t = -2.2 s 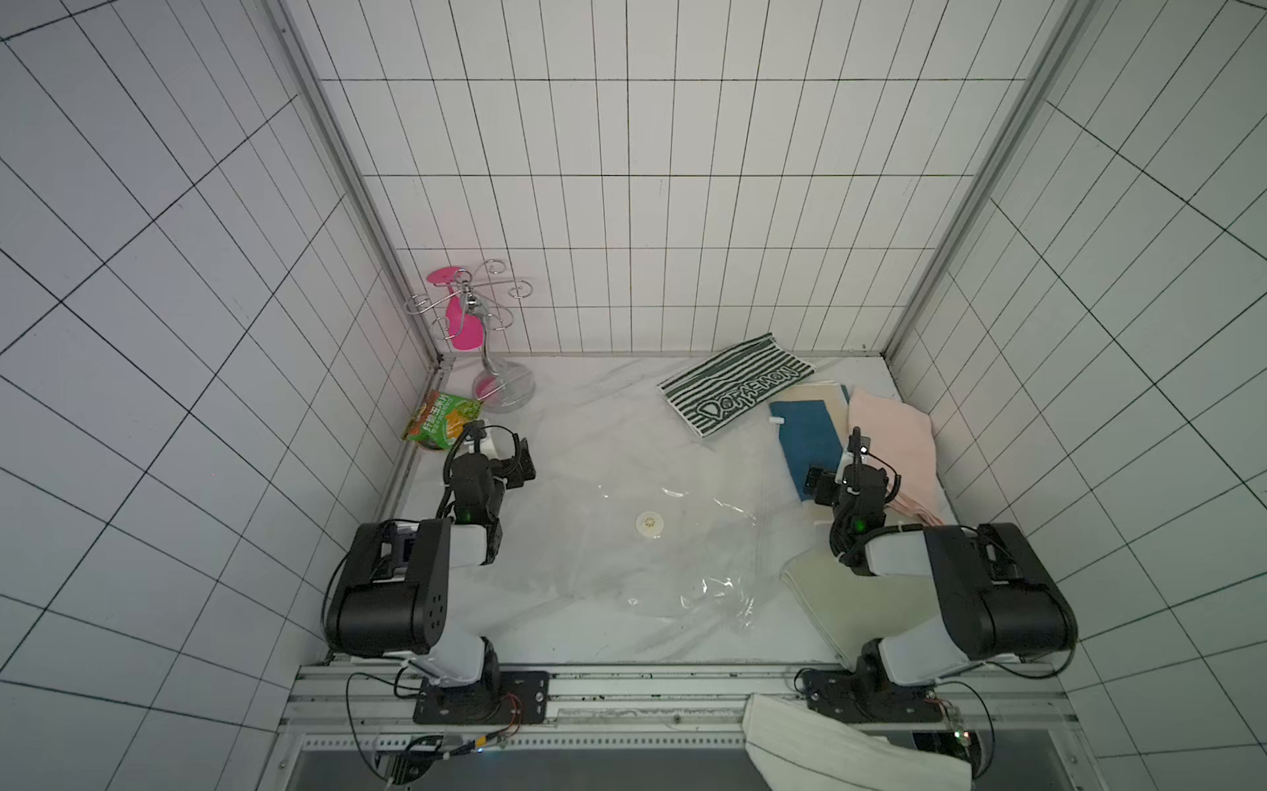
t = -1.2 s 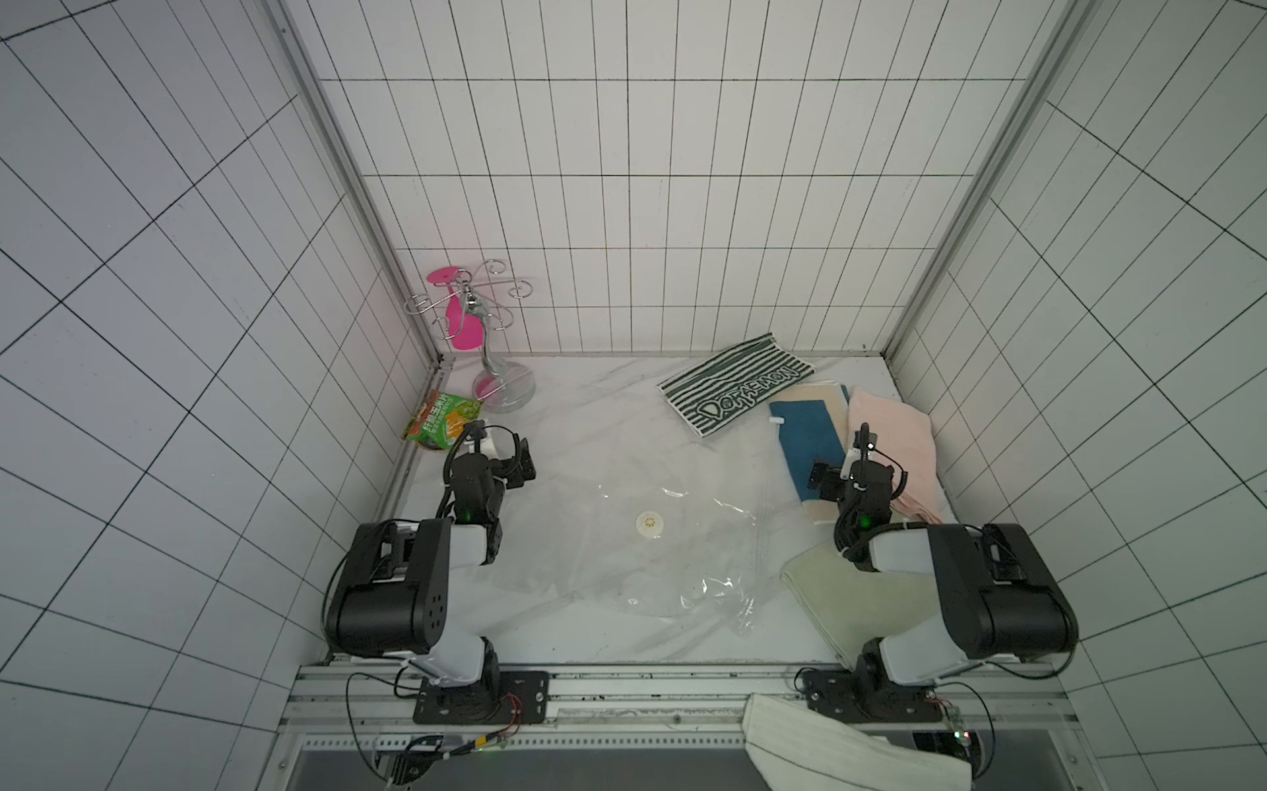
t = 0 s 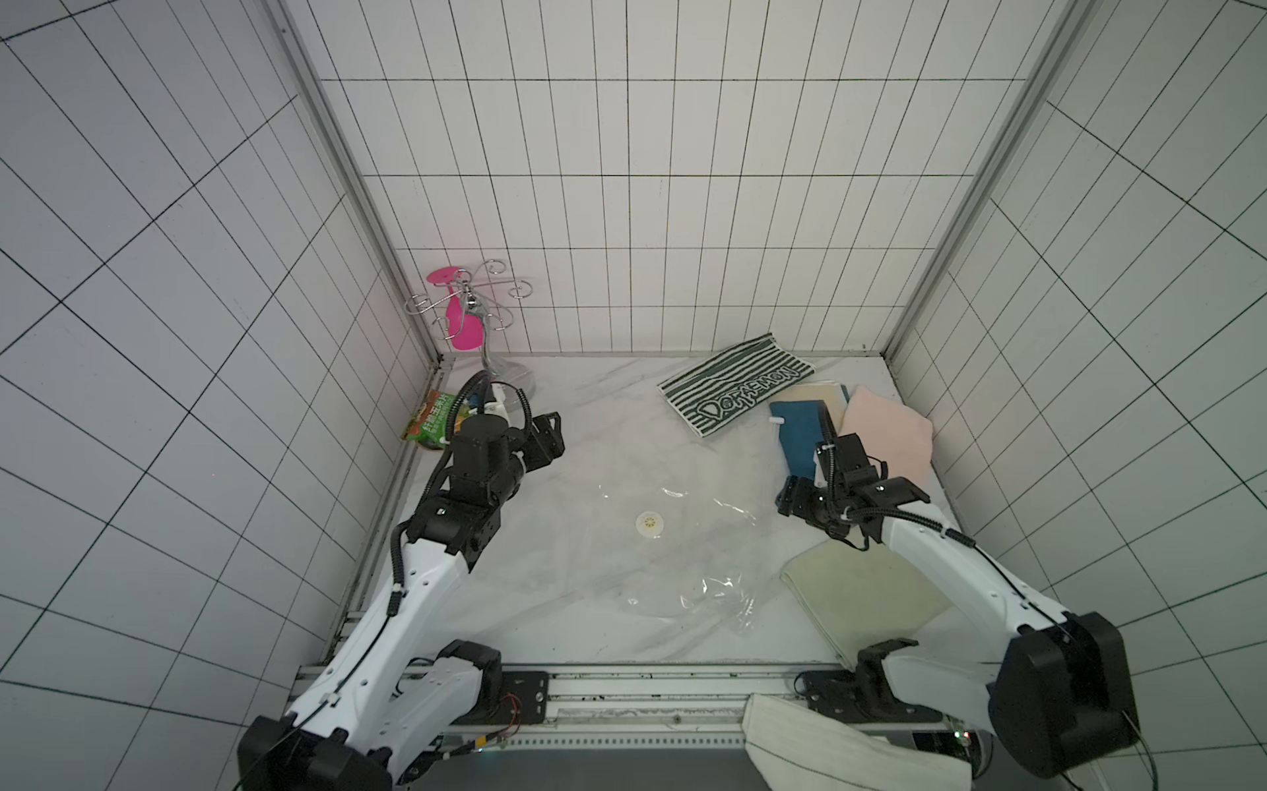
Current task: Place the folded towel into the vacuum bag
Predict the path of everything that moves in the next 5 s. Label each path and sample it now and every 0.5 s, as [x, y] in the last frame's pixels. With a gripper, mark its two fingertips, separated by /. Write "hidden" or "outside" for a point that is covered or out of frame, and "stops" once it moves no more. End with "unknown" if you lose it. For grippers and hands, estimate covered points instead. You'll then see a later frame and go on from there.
robot's left gripper: [518, 432]/[556, 417] [531, 508]/[566, 488] [529, 510]/[562, 486] [549, 509]/[582, 490] [568, 526]/[598, 508] [634, 498]/[668, 503] [675, 542]/[718, 564] [676, 536]/[691, 546] [643, 540]/[658, 551] [653, 505]/[674, 515] [633, 488]/[656, 493]
robot's right gripper: [779, 500]/[813, 514] [759, 537]/[772, 544] [701, 560]/[709, 565] [749, 531]/[771, 542] [740, 533]/[755, 545] [729, 518]/[729, 519] [725, 501]/[726, 501] [717, 500]/[717, 501] [780, 505]/[800, 528] [805, 556]/[844, 579] [815, 575]/[819, 578]

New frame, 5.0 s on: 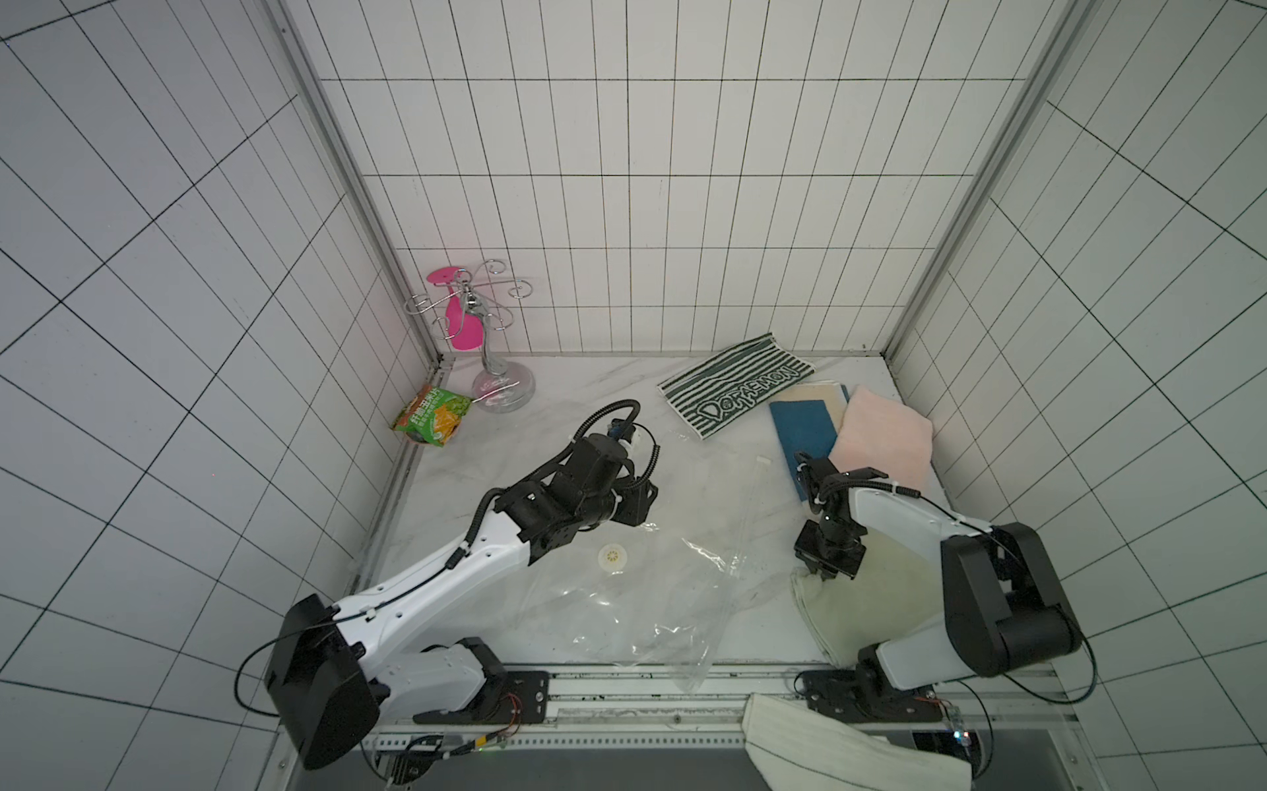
pale green folded towel: [881, 591] [849, 566] [800, 566] [765, 566] [758, 566] [754, 562] [797, 561] [812, 563] stops
robot's left gripper: [633, 488]/[656, 493] [609, 471]/[633, 472] [604, 464]/[628, 460] [621, 474]/[647, 473] [659, 506]/[686, 512] [657, 500]/[686, 506] [662, 497]/[692, 503] [669, 495]/[699, 501] [657, 490]/[687, 494] [673, 515]/[706, 525] [702, 554]/[748, 587]
robot's right gripper: [815, 575]/[819, 578] [802, 536]/[806, 538] [728, 566]/[732, 565] [751, 530]/[795, 541] [785, 548]/[825, 584] [790, 563]/[792, 564] [832, 523]/[835, 524] [829, 532]/[865, 539] [789, 534]/[842, 542] [781, 543]/[807, 548] [802, 541]/[808, 544]

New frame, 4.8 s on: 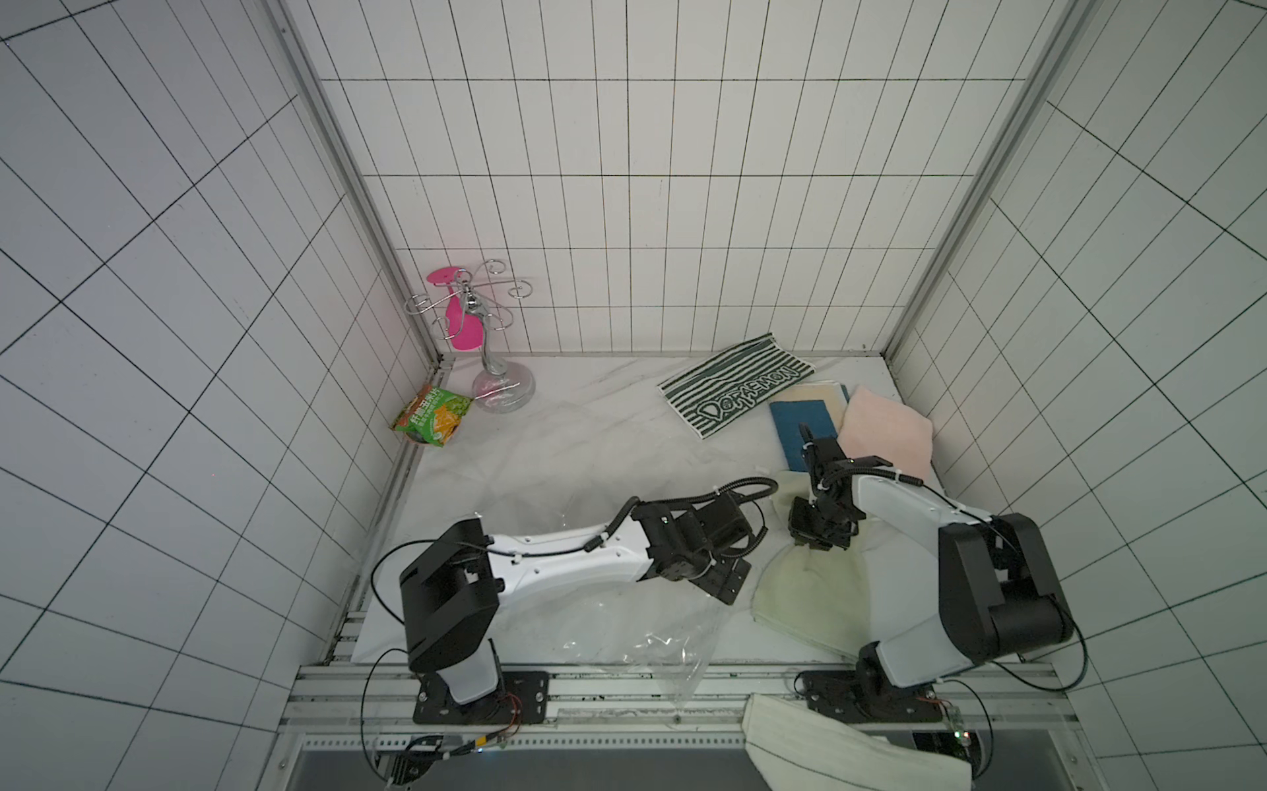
clear plastic vacuum bag: [651, 566] [651, 566] [651, 566] [651, 566] [651, 562] [654, 562] [658, 561] [663, 556] [668, 547] [663, 542] [644, 541]
robot's left gripper: [690, 552]/[737, 582] [695, 551]/[734, 588] [658, 483]/[706, 495] [652, 524]/[689, 529] [662, 528]/[701, 539] [663, 525]/[704, 538] [666, 529]/[706, 543] [699, 540]/[747, 569] [693, 521]/[747, 547] [697, 528]/[716, 538] [637, 510]/[638, 510]
robot's right gripper: [799, 542]/[806, 545] [801, 539]/[812, 544] [788, 530]/[818, 541] [742, 548]/[753, 558] [731, 546]/[735, 553] [731, 540]/[740, 554] [731, 546]/[731, 547] [735, 509]/[735, 509] [731, 500]/[731, 501] [734, 496]/[733, 496] [764, 494]/[789, 531]

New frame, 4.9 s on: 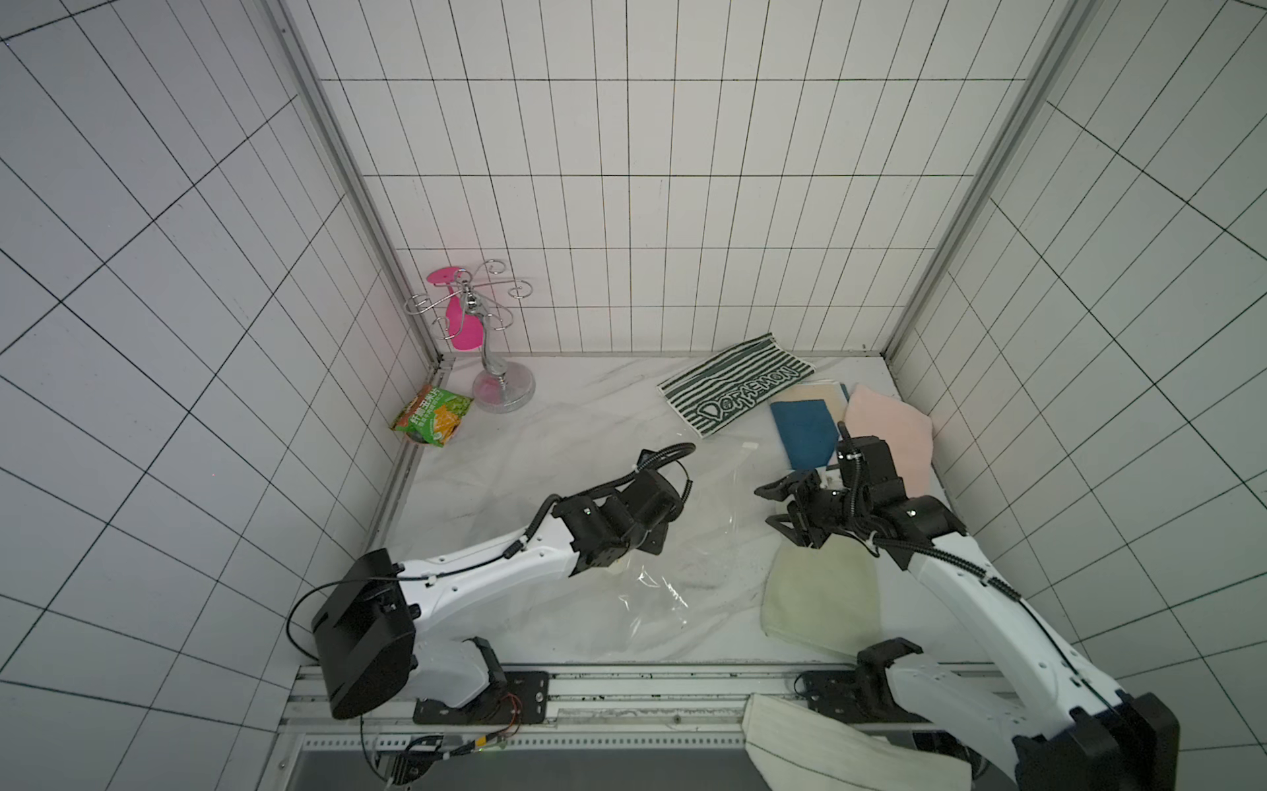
pale green folded towel: [822, 566] [821, 566] [819, 565] [810, 550] [791, 534] [767, 528] [752, 537] [737, 547] [741, 543] [734, 523] [735, 521]
robot's left gripper: [649, 518]/[650, 518] [652, 511]/[653, 511] [656, 513]/[657, 513] [655, 511]/[656, 511] [660, 503]/[661, 503] [668, 502]/[669, 503] [709, 516]/[710, 517] [739, 546]/[740, 547] [726, 540]/[727, 541] [732, 570]/[732, 571] [723, 551]/[724, 552]
robot's right gripper: [756, 493]/[766, 519] [812, 537]/[863, 565] [791, 539]/[839, 562] [808, 546]/[812, 549] [806, 536]/[812, 536] [744, 540]/[749, 539] [721, 540]/[726, 539] [722, 528]/[726, 528] [745, 521]/[748, 523] [731, 500]/[734, 503] [762, 482]/[764, 487]

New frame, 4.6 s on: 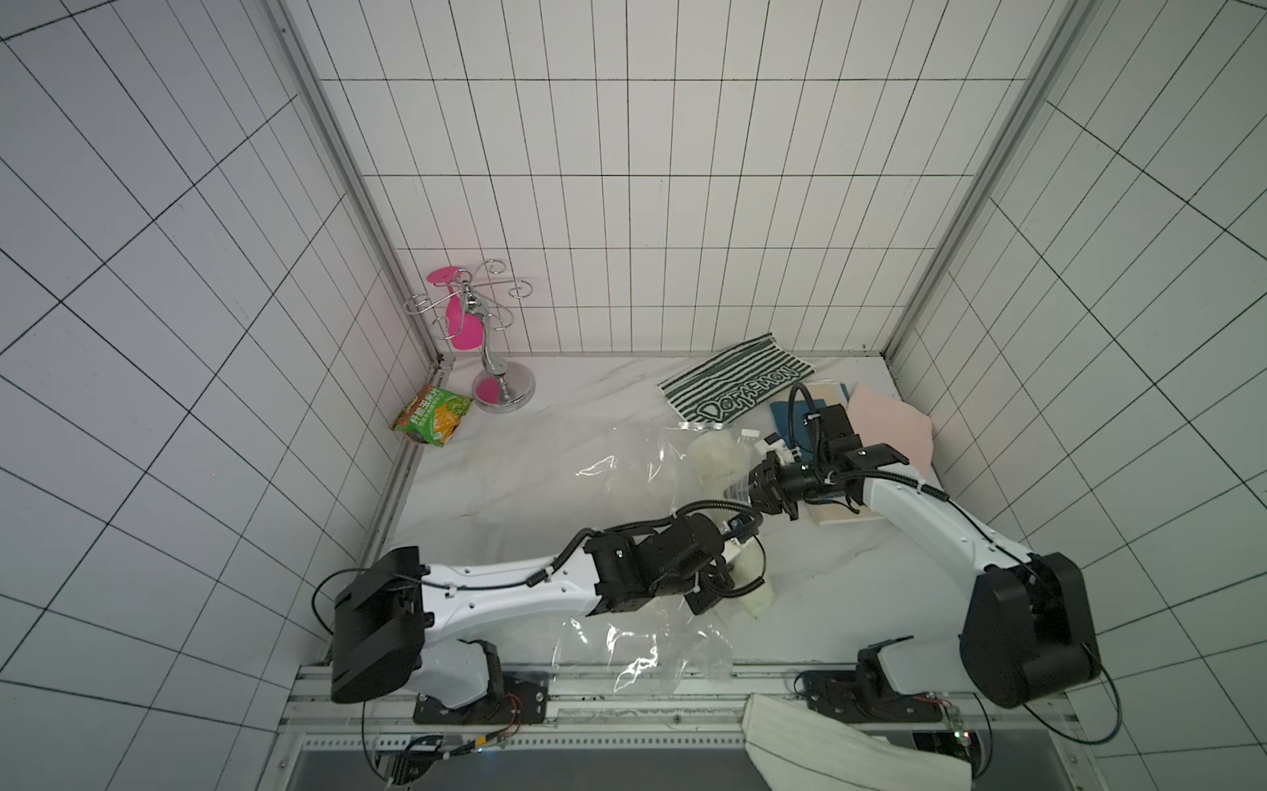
robot's left gripper: [729, 569]/[730, 570] [723, 541]/[724, 542] [732, 547]/[732, 548] [738, 546]/[739, 547] [715, 532]/[715, 533] stops
robot's right gripper: [727, 495]/[730, 498] [769, 484]/[771, 489] [777, 499]/[780, 503] [741, 493]/[743, 498] [743, 488]/[748, 496] [728, 483]/[758, 506] [723, 529]/[743, 537] [717, 529]/[717, 530] [690, 528]/[695, 531] [753, 510]/[777, 526] [743, 565]/[753, 572]

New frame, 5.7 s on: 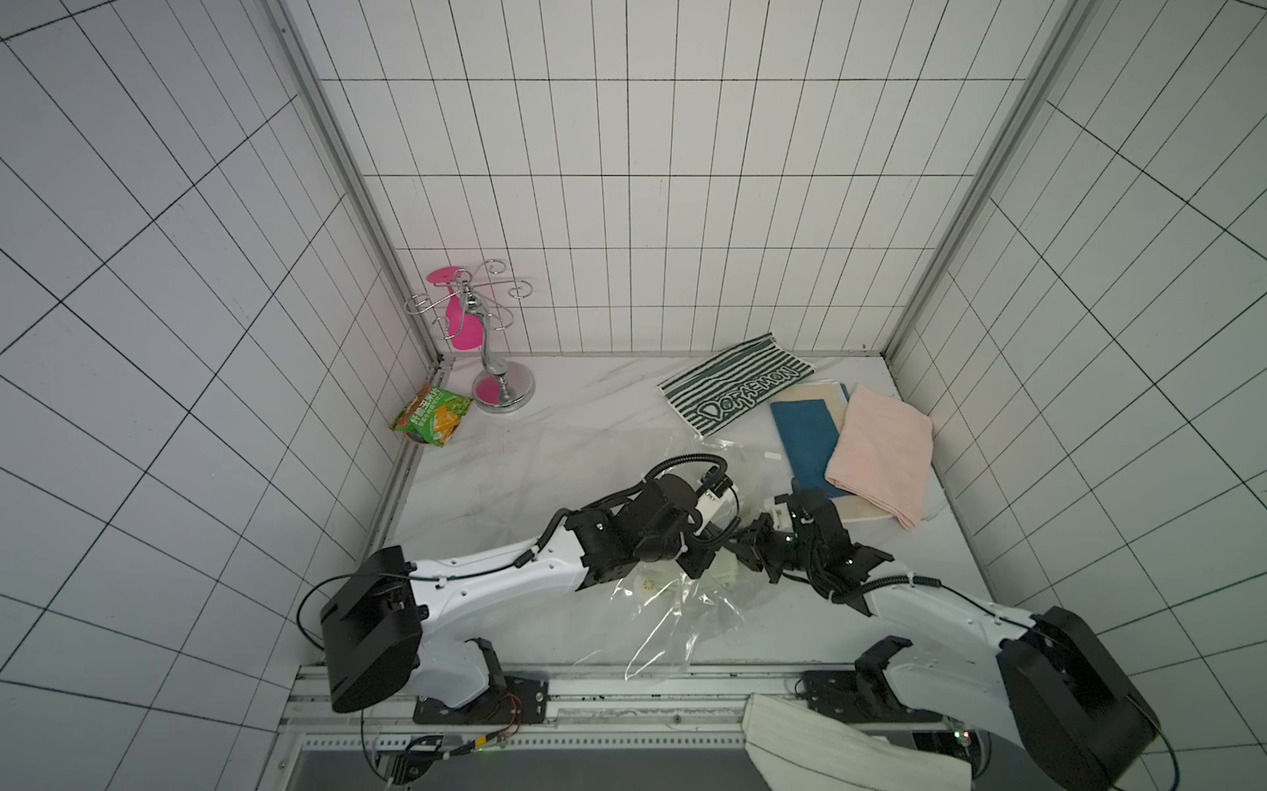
pale green folded towel: [713, 536] [715, 538] [711, 541] [698, 542] [688, 542] [709, 533] [711, 534] [705, 538] stops
robot's left gripper: [725, 536]/[726, 537] [728, 530]/[729, 531] [728, 541]/[729, 542] [732, 539]/[733, 540] [741, 534]/[742, 535] [756, 538]/[757, 539] [744, 544]/[745, 545] [740, 524]/[740, 525] stops
robot's right gripper: [719, 540]/[719, 542] [740, 553]/[755, 568] [750, 514]/[768, 526] [718, 510]/[722, 513] [698, 511]/[700, 512] [748, 471]/[751, 474] [738, 499]/[749, 507] [737, 524]/[758, 537] [738, 536]/[758, 552] [737, 525]/[749, 536] [720, 508]/[721, 509]

